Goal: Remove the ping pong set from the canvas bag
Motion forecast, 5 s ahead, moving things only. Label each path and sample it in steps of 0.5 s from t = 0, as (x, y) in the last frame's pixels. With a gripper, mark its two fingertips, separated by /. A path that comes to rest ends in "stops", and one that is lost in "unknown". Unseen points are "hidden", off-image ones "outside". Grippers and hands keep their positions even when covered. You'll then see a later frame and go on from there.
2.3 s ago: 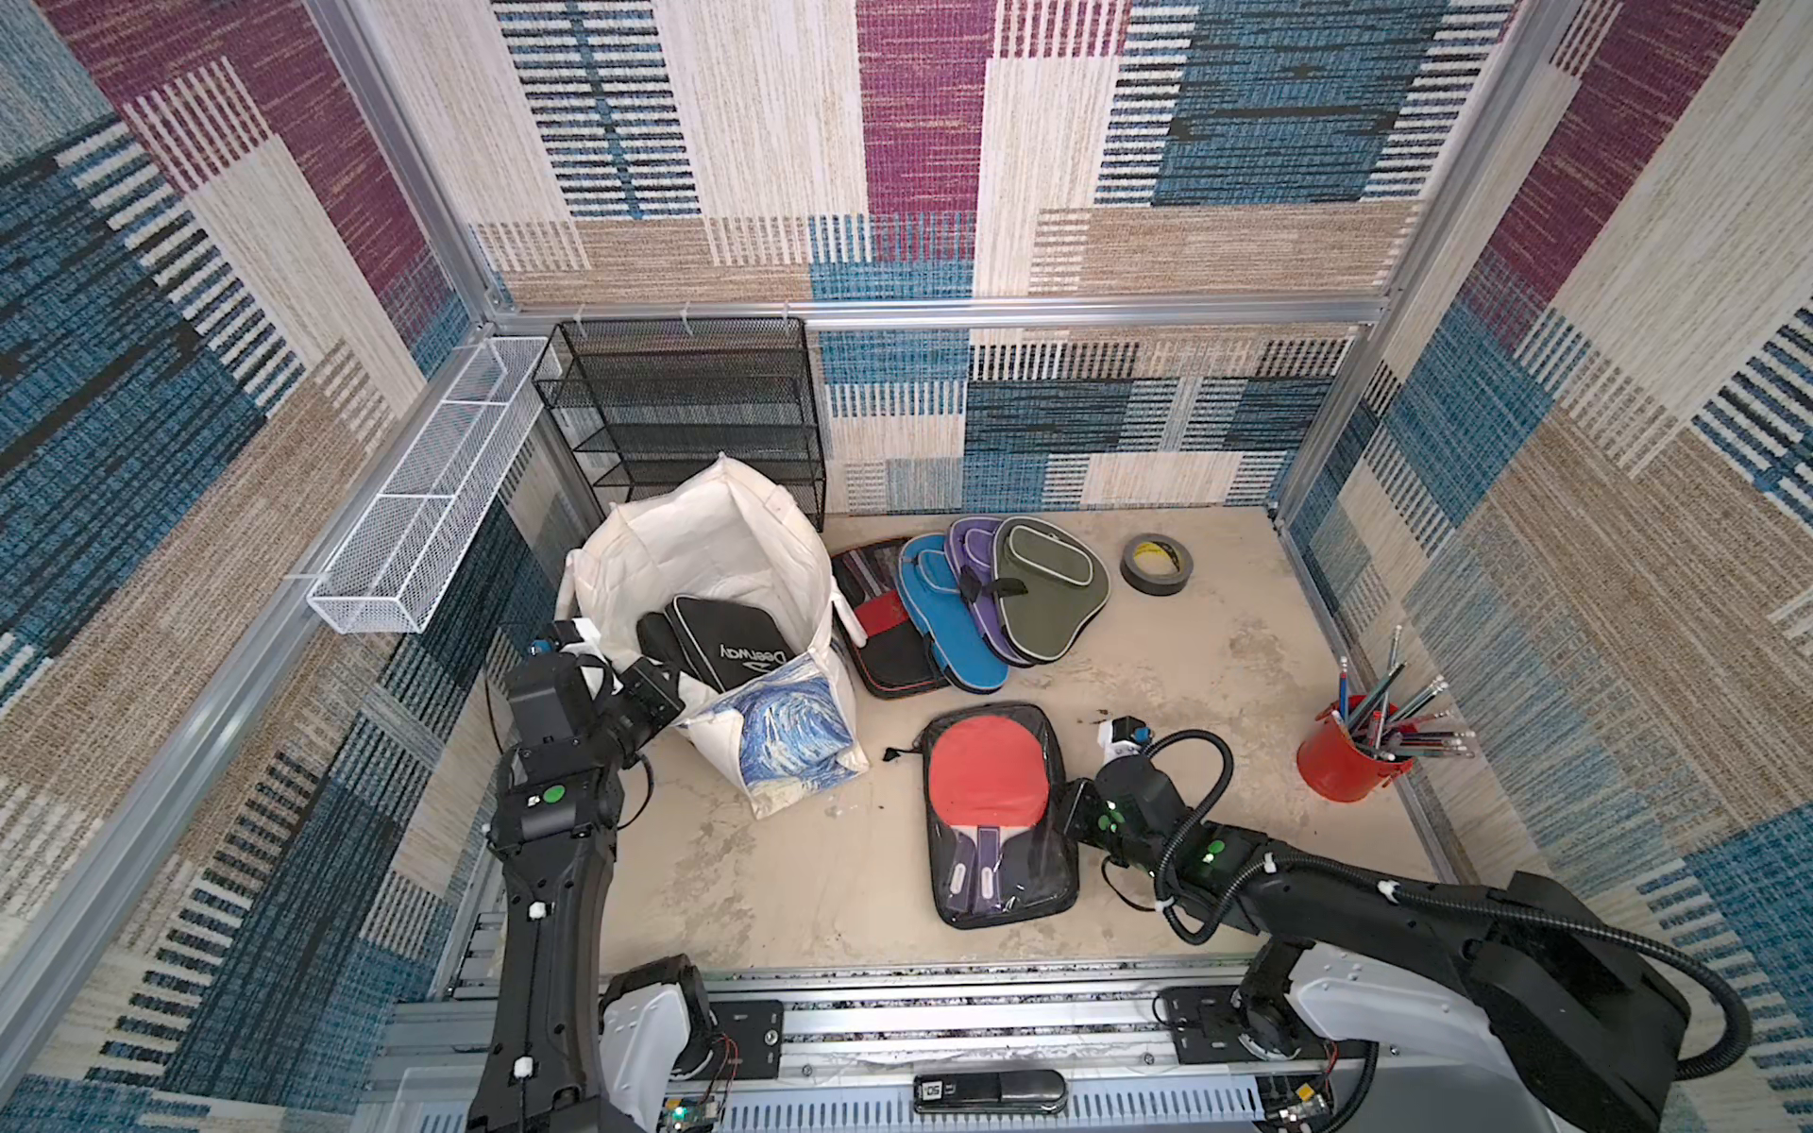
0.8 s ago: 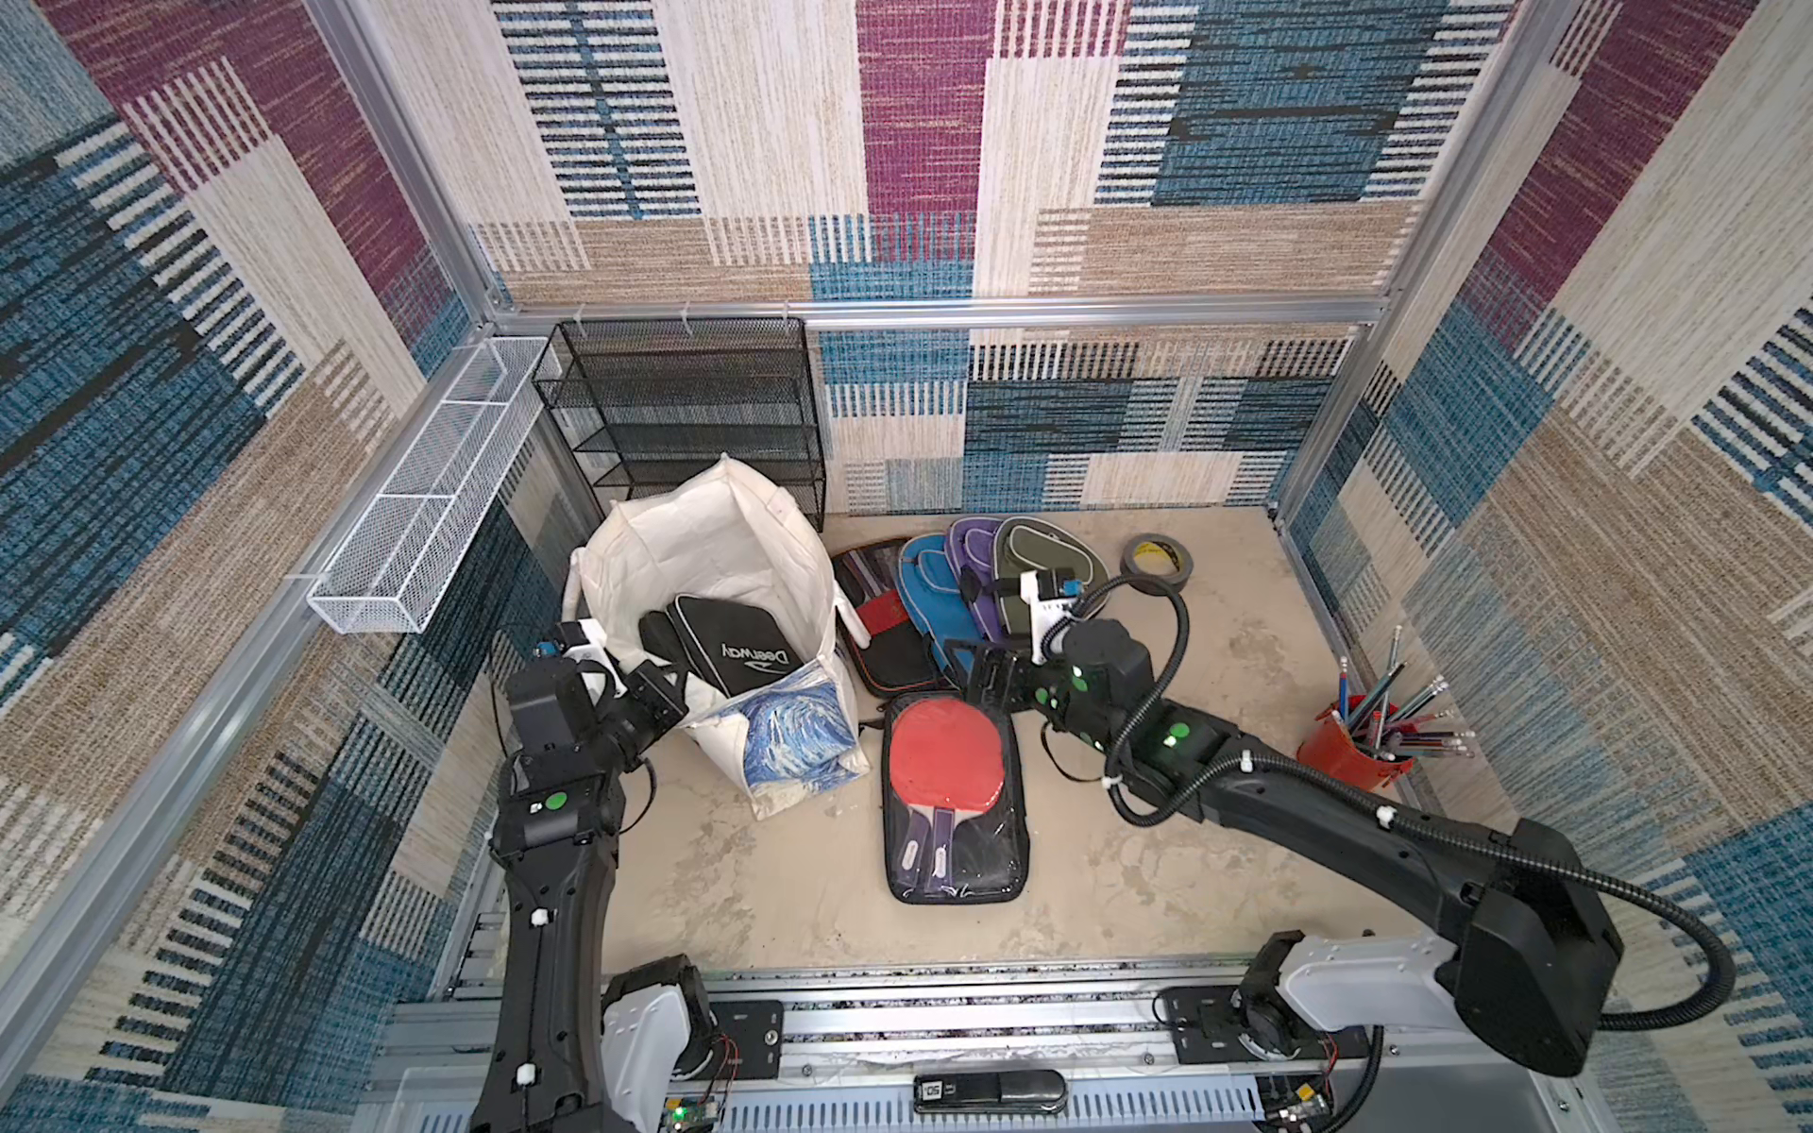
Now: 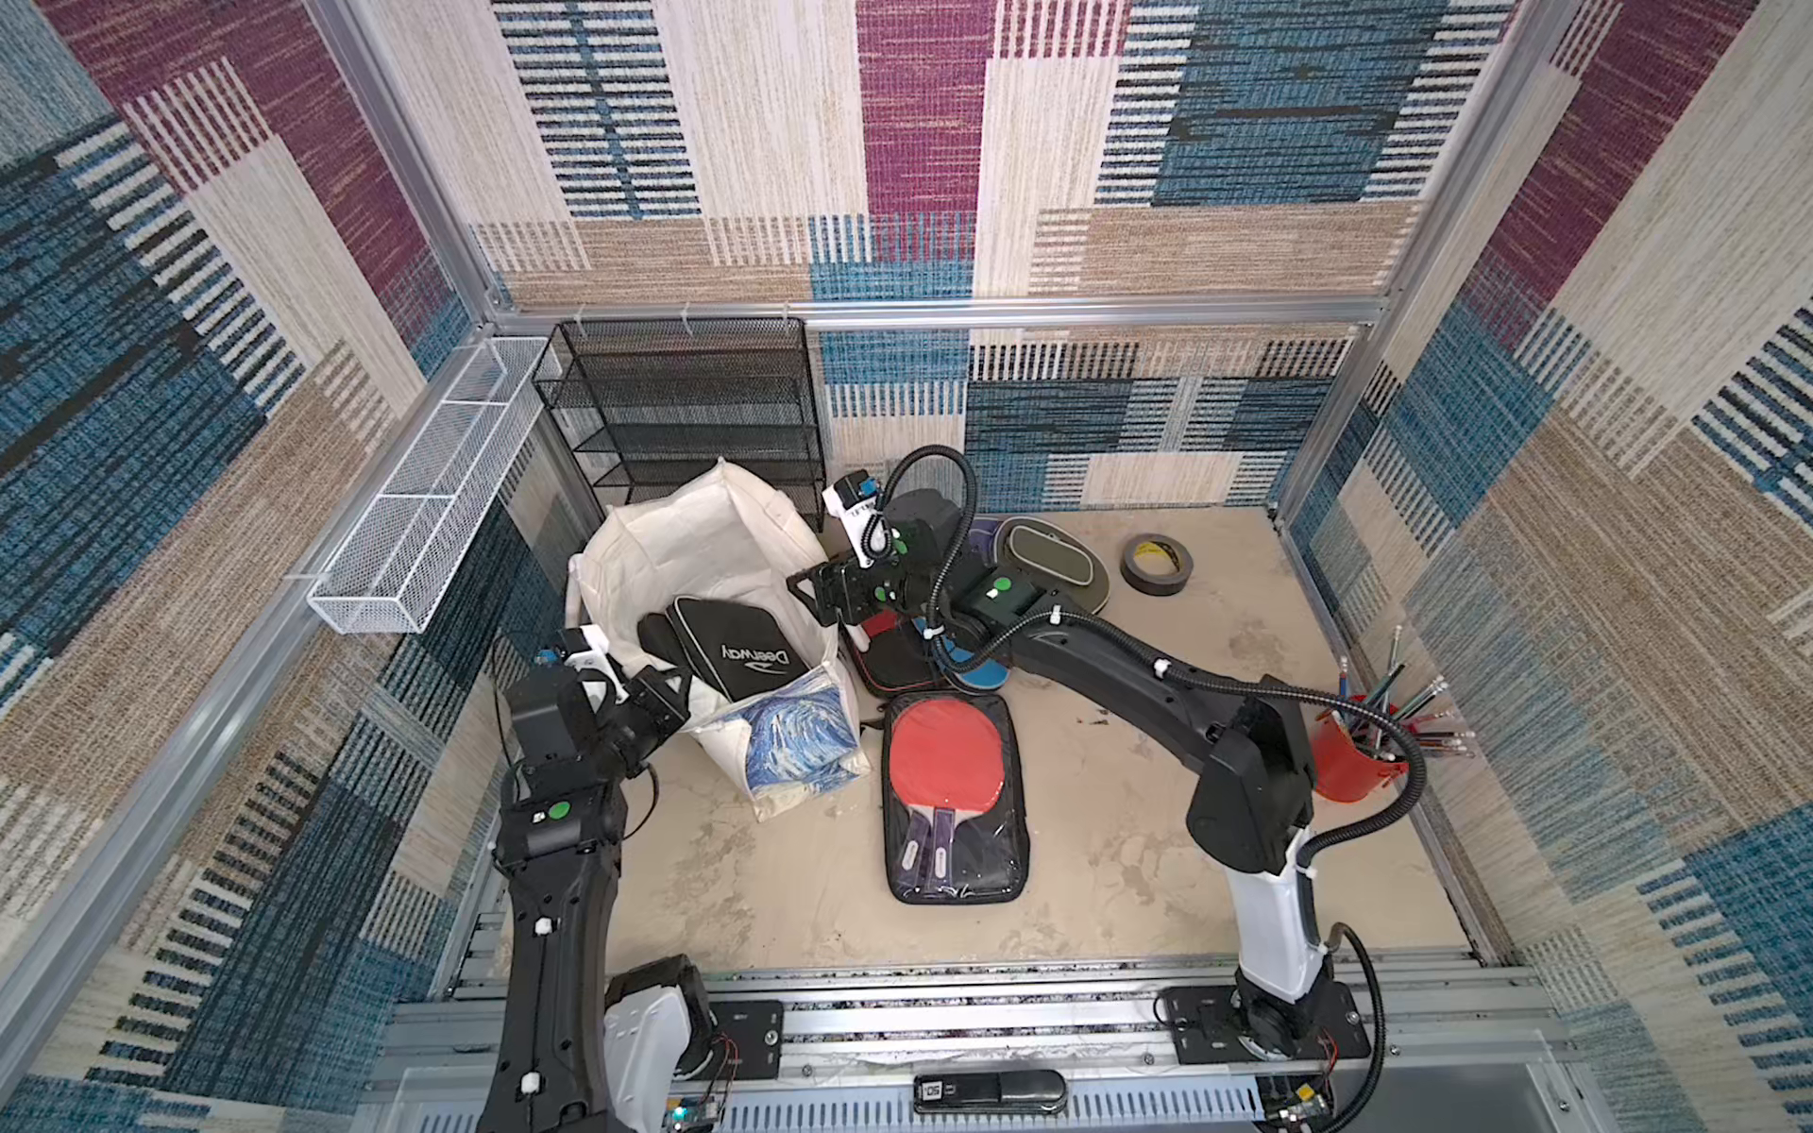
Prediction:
white canvas bag with blue print: (720, 637) (727, 648) (735, 658) (742, 668) (731, 680) (728, 712) (728, 711) stops
black Deerway case with red paddles: (734, 651) (736, 659) (737, 667) (739, 674) (744, 690) (750, 696) (756, 693) stops
Deerway ping pong set with orange balls: (705, 666) (707, 671) (709, 677) (711, 683) (711, 696) (716, 706) stops
robot's left gripper: (687, 672)/(688, 670) (671, 676)/(673, 674) (664, 661)/(666, 659) (684, 664)/(686, 663) (697, 680)/(699, 679) (688, 748)/(690, 746) (672, 759)/(673, 756) (679, 722)/(681, 720) (694, 701)/(696, 700) (706, 697)/(708, 695) (710, 698)/(711, 696)
robot's right gripper: (790, 583)/(840, 560) (833, 629)/(835, 627) (833, 688)/(849, 679) (791, 583)/(847, 546) (710, 660)/(744, 628) (785, 702)/(817, 680) (800, 681)/(838, 658) (714, 672)/(768, 627) (709, 721)/(762, 669) (715, 733)/(763, 686) (747, 685)/(748, 684)

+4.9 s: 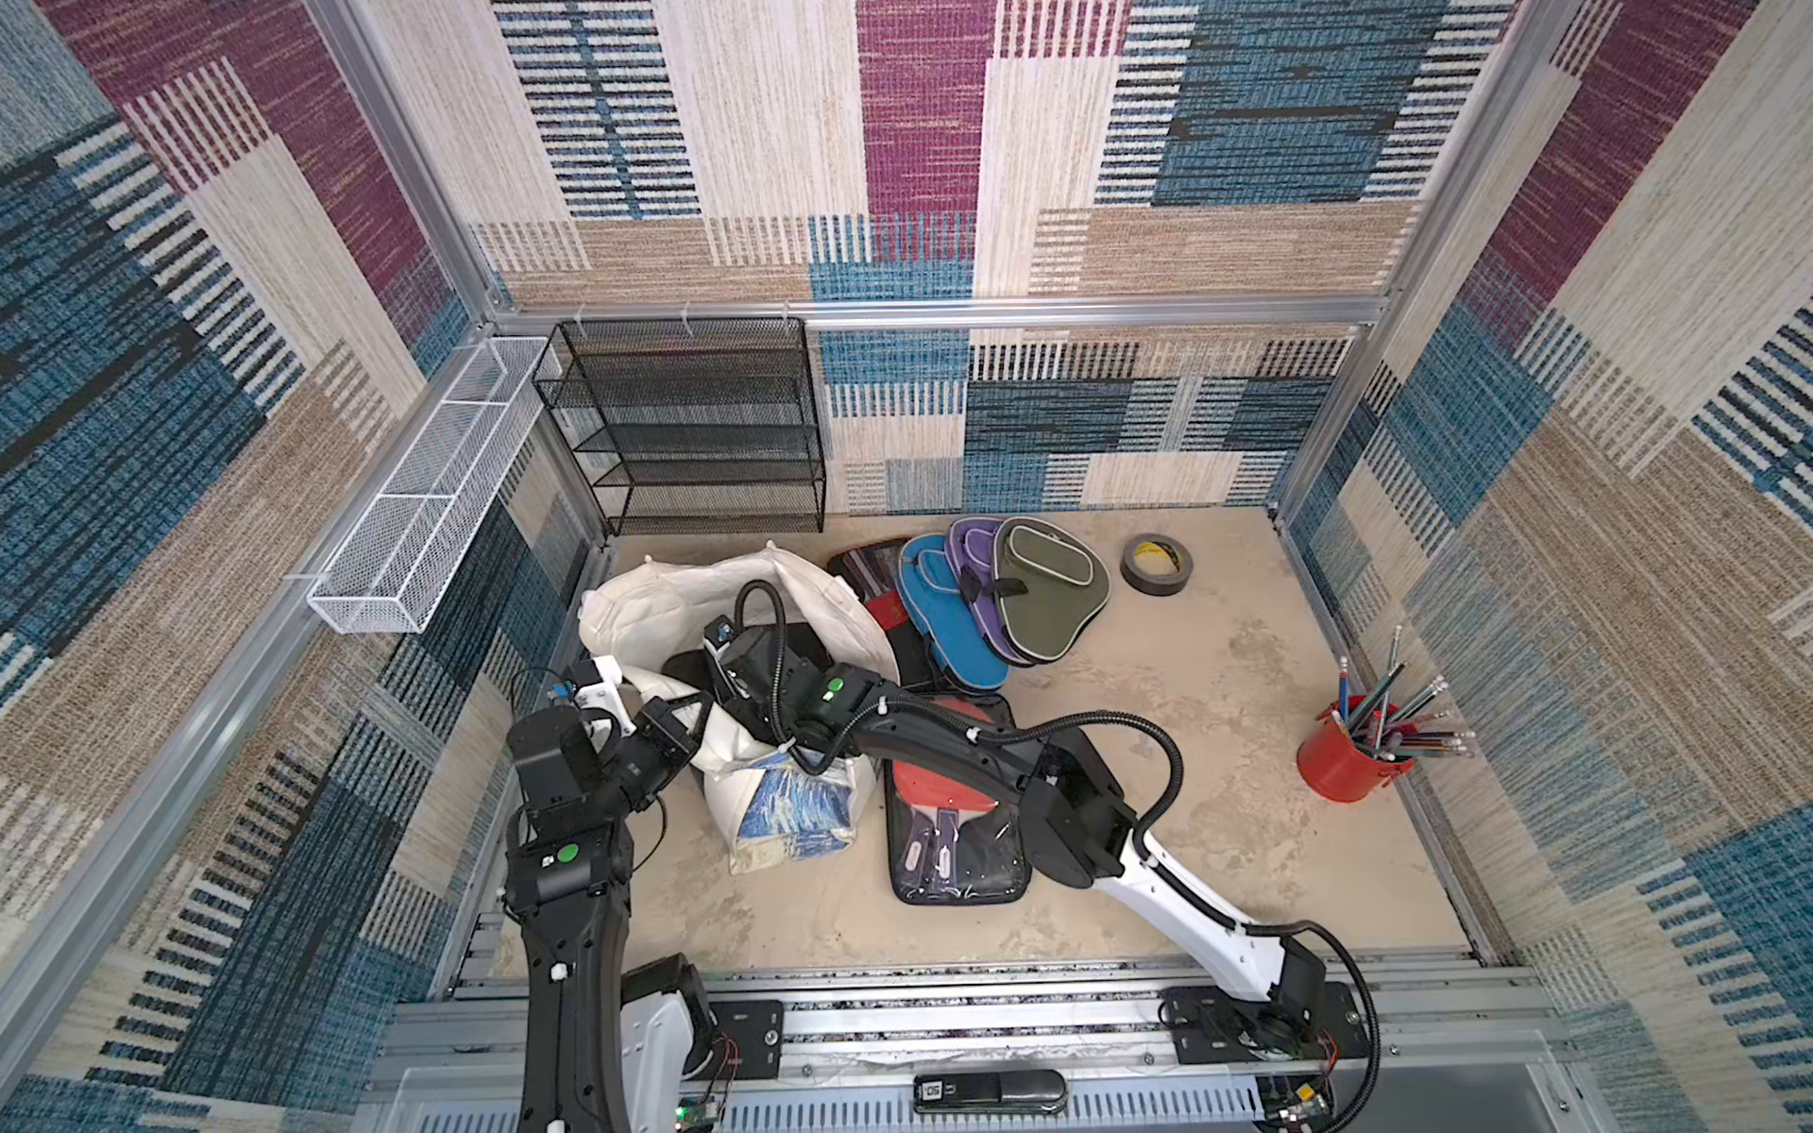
white canvas bag with blue print: (736, 700) (740, 698) (744, 697) (765, 685) (776, 685) (771, 694) (771, 692) (770, 691) (766, 693) stops
robot's left gripper: (709, 698)/(710, 696) (709, 702)/(711, 700) (713, 695)/(714, 694) (721, 683)/(722, 682) (723, 683)/(724, 682) (725, 690)/(726, 689) (722, 688)/(722, 686) (719, 682)/(721, 680) (717, 684)/(719, 683) (703, 692)/(724, 673) (627, 704)/(667, 650)
robot's right gripper: (744, 691)/(747, 689) (744, 627)/(747, 625) (702, 688)/(756, 642) (705, 713)/(751, 674) (753, 670)/(755, 668) (749, 619)/(751, 618) (741, 639)/(789, 603) (811, 618)/(875, 575) (854, 608)/(915, 575) (876, 604)/(880, 602) (874, 604)/(878, 601)

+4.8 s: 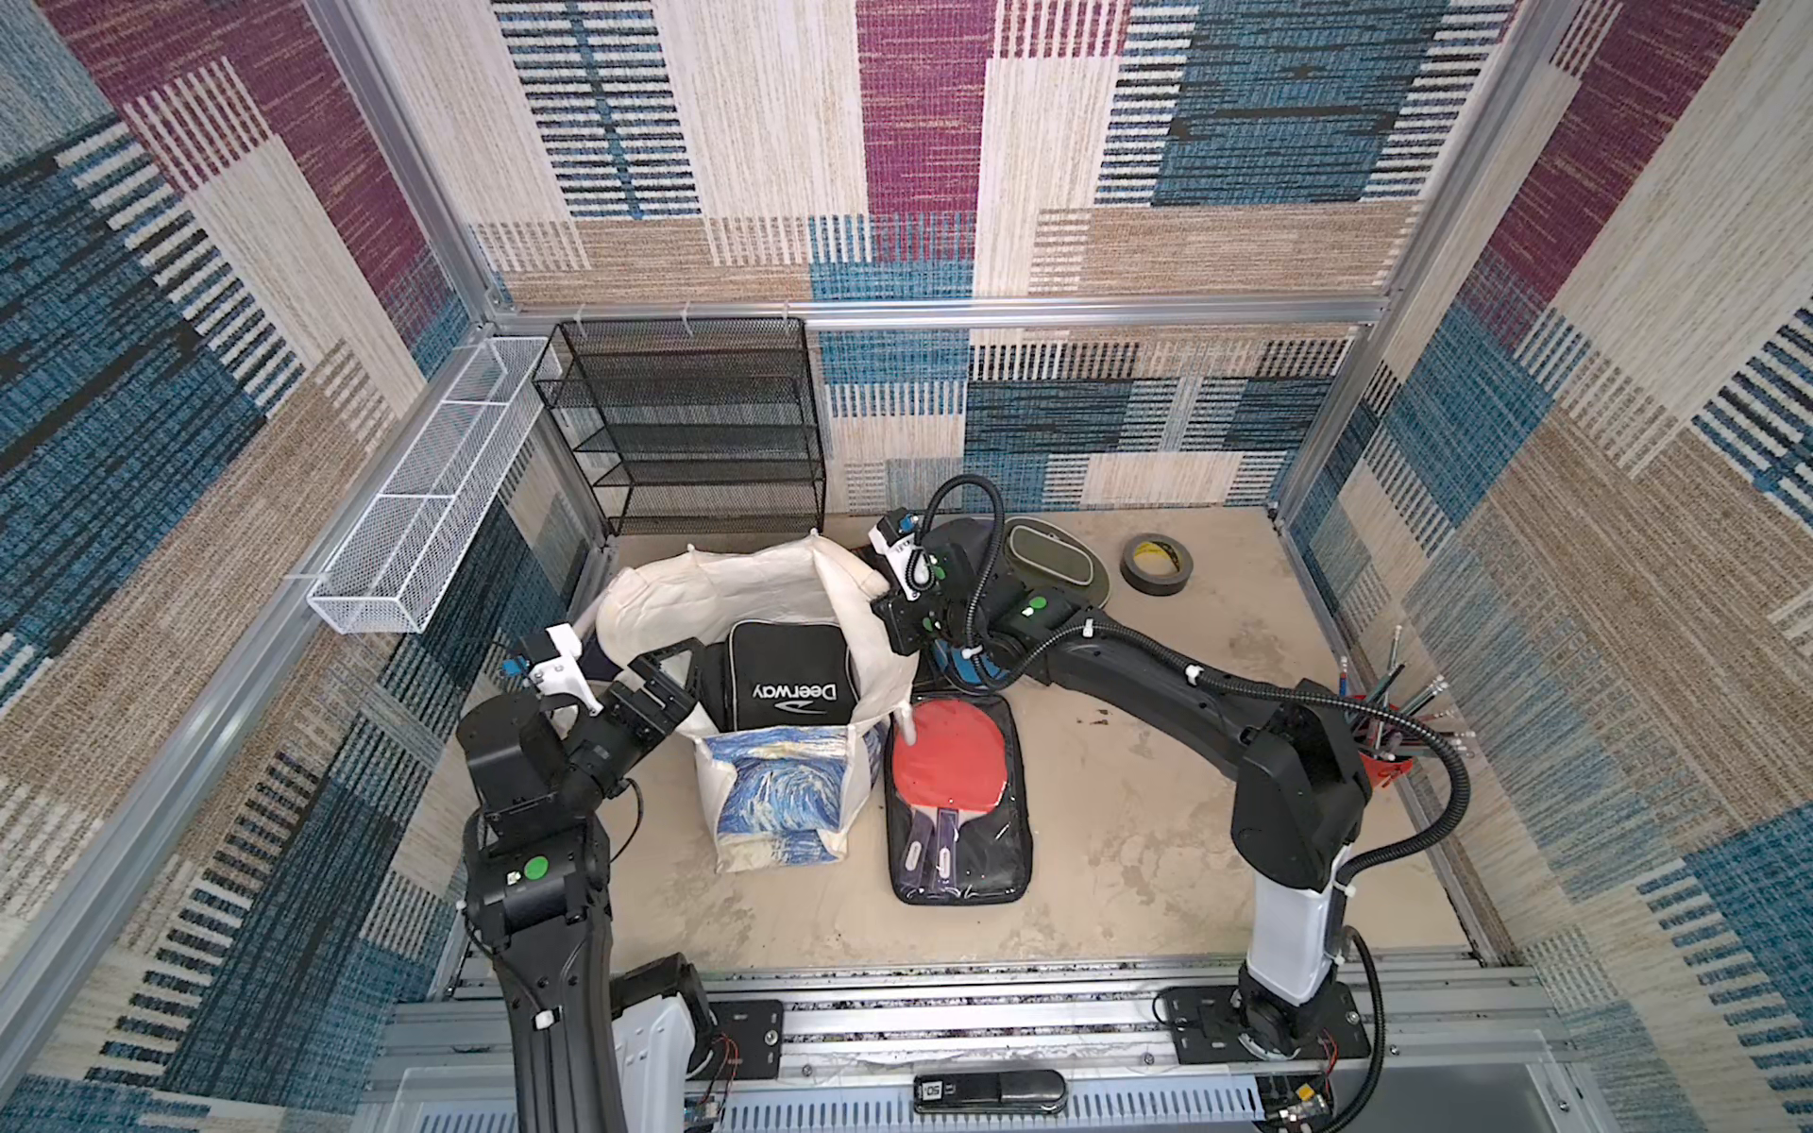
white canvas bag with blue print: (756, 694) (754, 694) (753, 694) (753, 695) (750, 686) (749, 644) (750, 649) (743, 651) (769, 662) stops
black Deerway case with red paddles: (790, 683) (790, 683) (790, 683) (789, 682) (780, 672) (771, 641) (767, 644) (756, 638) (775, 652) stops
Deerway ping pong set with orange balls: (756, 694) (756, 694) (756, 694) (755, 693) (749, 683) (743, 653) (741, 654) (725, 640) hidden hidden hidden
robot's left gripper: (657, 683)/(696, 643) (620, 714)/(659, 651) (626, 771)/(672, 700) (610, 737)/(646, 668) (631, 630)/(632, 627) (645, 595)/(645, 593) (656, 587)/(657, 585) (637, 516)/(636, 515) (738, 598)/(738, 597) (742, 610)/(742, 609) (727, 553)/(727, 552)
robot's right gripper: (875, 605)/(879, 603) (874, 604)/(878, 602) (873, 605)/(876, 603) (871, 606)/(875, 604) (854, 595)/(858, 593) (835, 562)/(870, 545) (766, 571)/(772, 565) (754, 670)/(765, 660) (809, 712)/(832, 695) (822, 694)/(857, 673) (822, 693)/(824, 692)

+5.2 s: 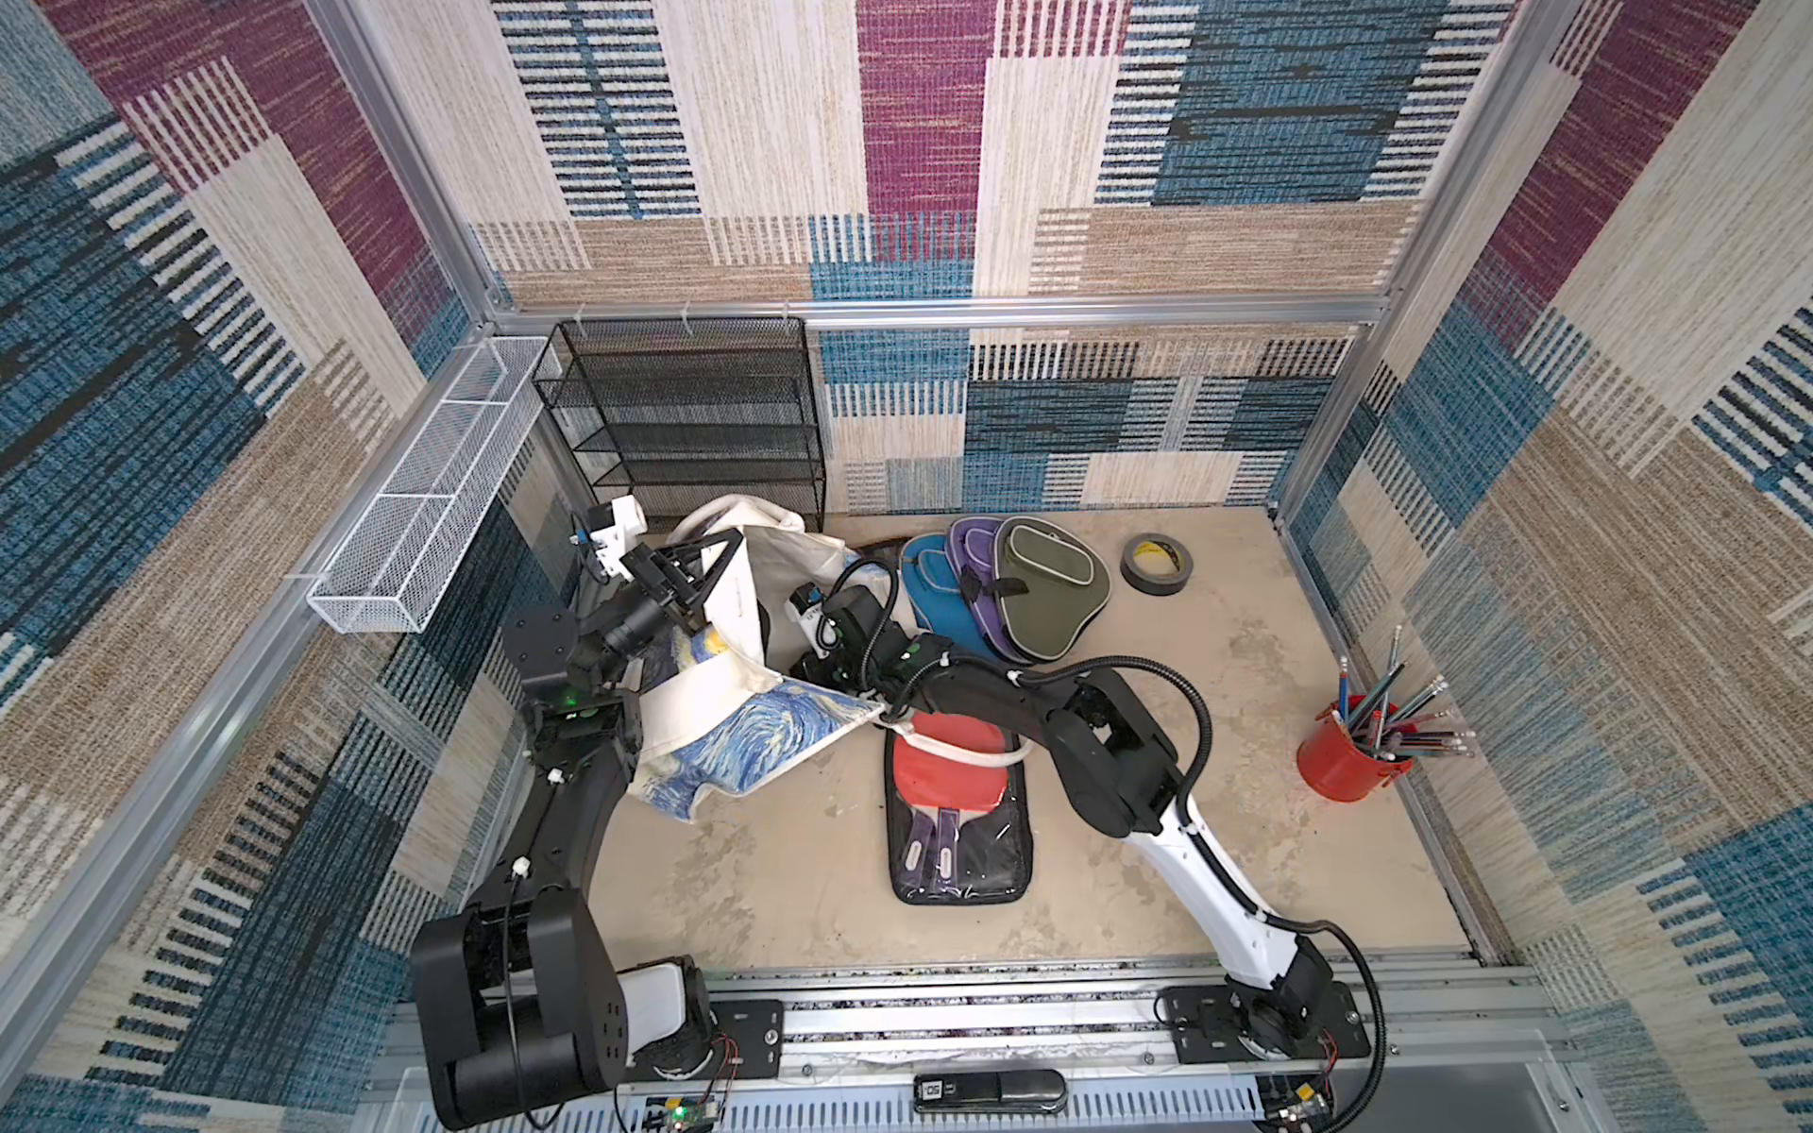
white canvas bag with blue print: (756, 657) (802, 672) (786, 684) (771, 679) (771, 678) (767, 678) (756, 683) (756, 694) (773, 680) stops
robot's left gripper: (742, 536)/(742, 534) (845, 590)/(844, 589) (777, 600)/(776, 599) (755, 598)/(754, 597) (752, 589)/(752, 588) (757, 593)/(756, 593) (771, 594)/(771, 593) (779, 602)/(778, 601) (766, 597)/(766, 596) (722, 596)/(722, 596) (688, 608)/(688, 607)
robot's right gripper: (790, 675)/(791, 674) (781, 696)/(783, 695) (838, 690)/(862, 677) (825, 668)/(857, 650) (794, 677)/(830, 659) (771, 681)/(807, 669) (734, 678)/(767, 671) (720, 676)/(724, 676) (766, 659)/(773, 657) (806, 643)/(814, 641) (805, 614)/(813, 611)

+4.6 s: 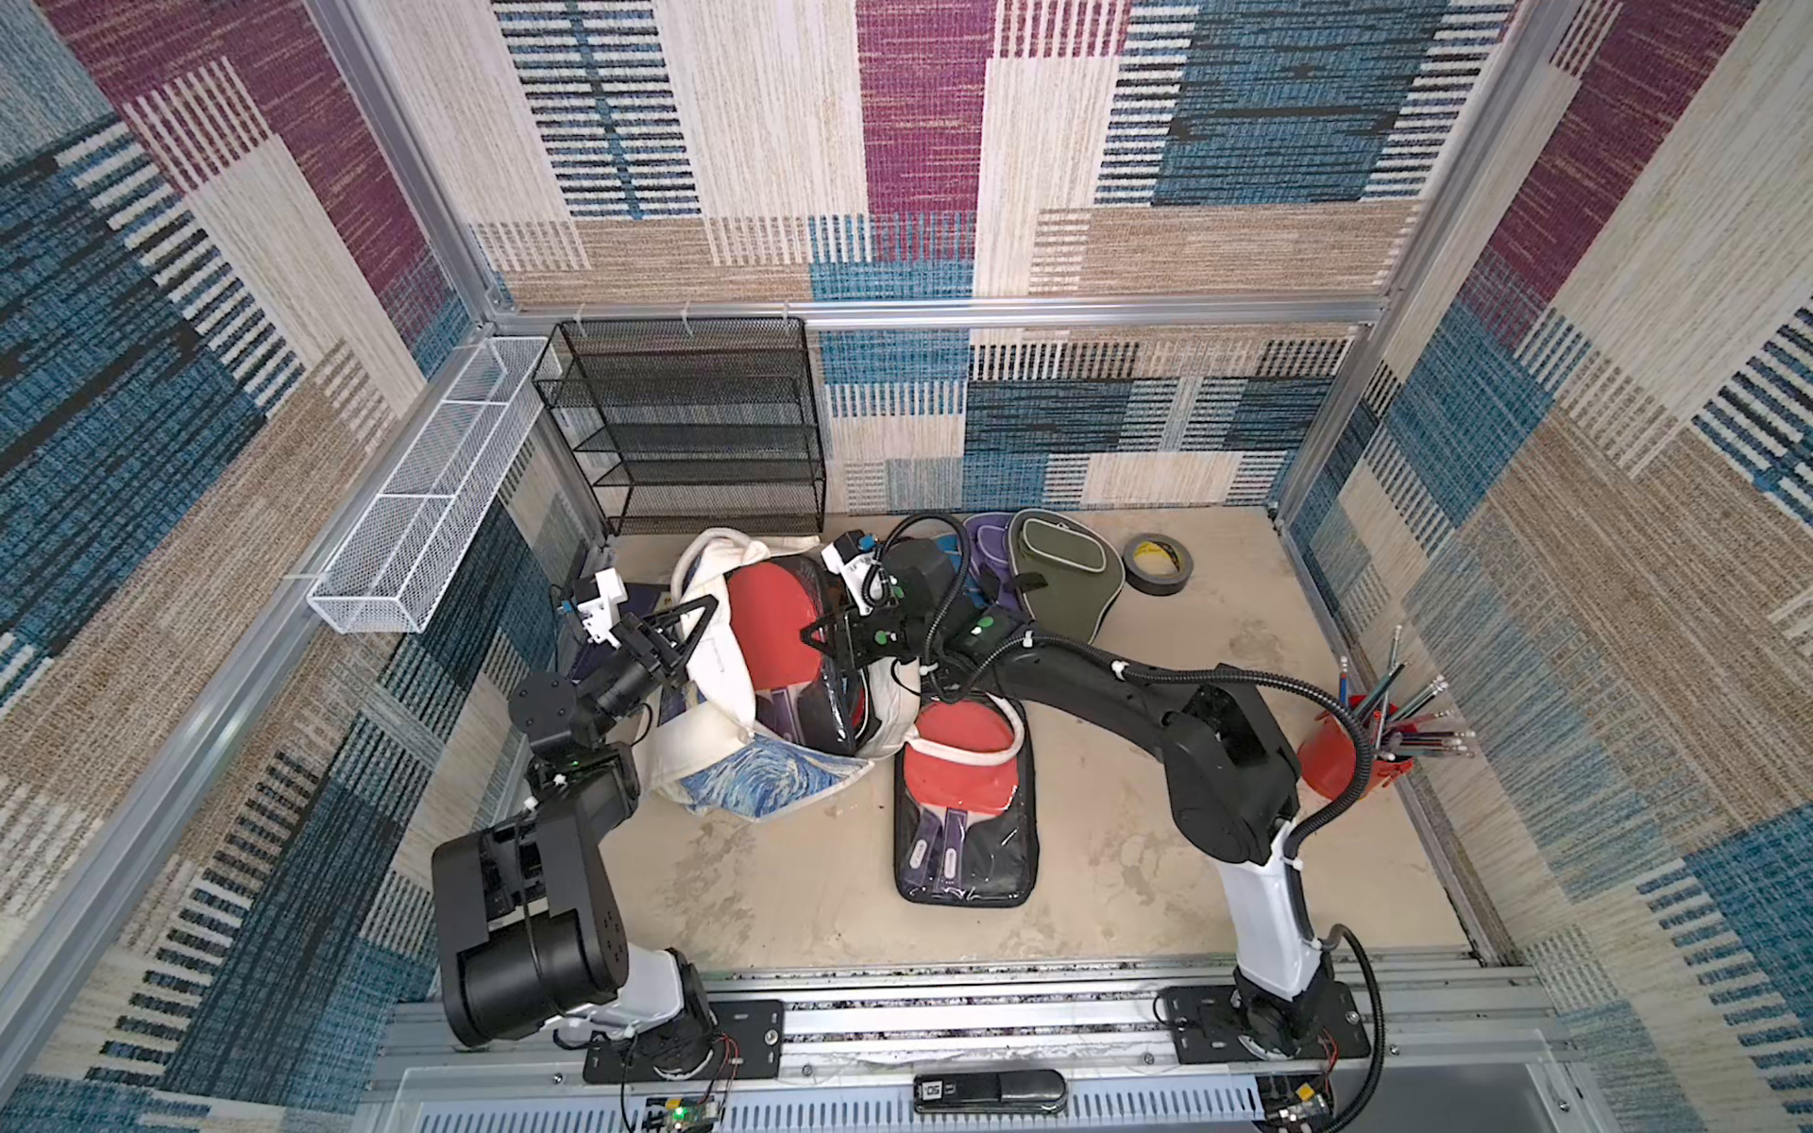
white canvas bag with blue print: (771, 674) (765, 671) (747, 671) (730, 668) stops
black Deerway case with red paddles: (796, 654) (796, 640) (905, 612) (1037, 661) (1035, 738) (1041, 780) (1057, 776) stops
Deerway ping pong set with orange balls: (802, 683) (790, 683) (767, 683) (750, 683) stops
robot's left gripper: (714, 602)/(714, 601) (686, 610)/(686, 610) (669, 606)/(669, 604) (639, 590)/(639, 589) (636, 585)/(636, 584) (639, 581)/(639, 580) (652, 576)/(652, 575) (658, 580)/(657, 579) (663, 590)/(663, 589) stops
robot's right gripper: (805, 633)/(813, 630) (812, 606)/(820, 603) (933, 573)/(941, 572) (1069, 647)/(1076, 649) (1069, 743)/(1076, 746) (1059, 749)/(1064, 753) (1099, 728)/(1133, 746) (1086, 662)/(1131, 671) (947, 654)/(989, 640) (813, 708)/(853, 683) (771, 708)/(819, 685)

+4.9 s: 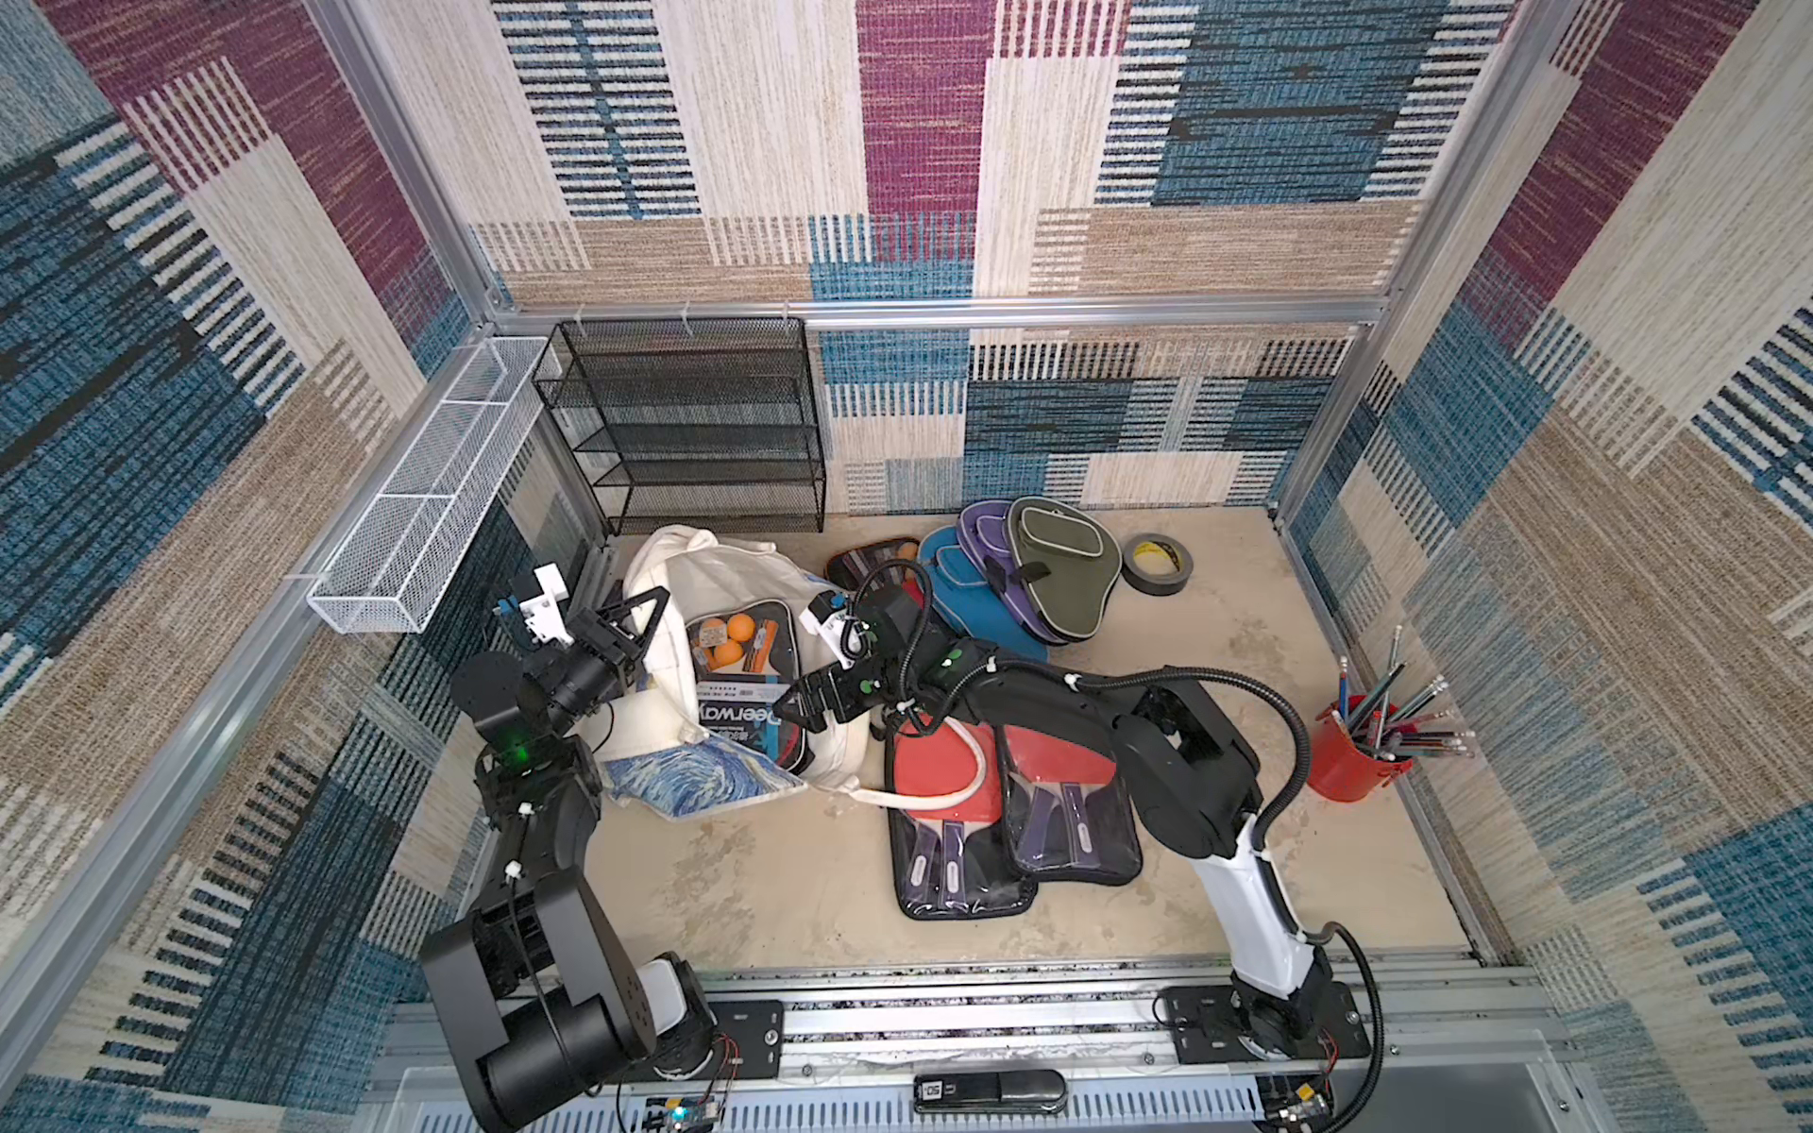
Deerway ping pong set with orange balls: (748, 685) (745, 683) (743, 683) (738, 689) (753, 689) (774, 685) (798, 678) (839, 654) (887, 635) (950, 636) (1015, 680)
robot's right gripper: (774, 711)/(820, 688) (764, 707)/(814, 687) (742, 701)/(792, 685) (740, 710)/(766, 702) (761, 706)/(764, 705) (789, 686)/(791, 685) (824, 676)/(826, 676) (863, 653)/(865, 652) (912, 637)/(914, 636) (966, 630)/(968, 629) (1049, 676)/(1051, 676)

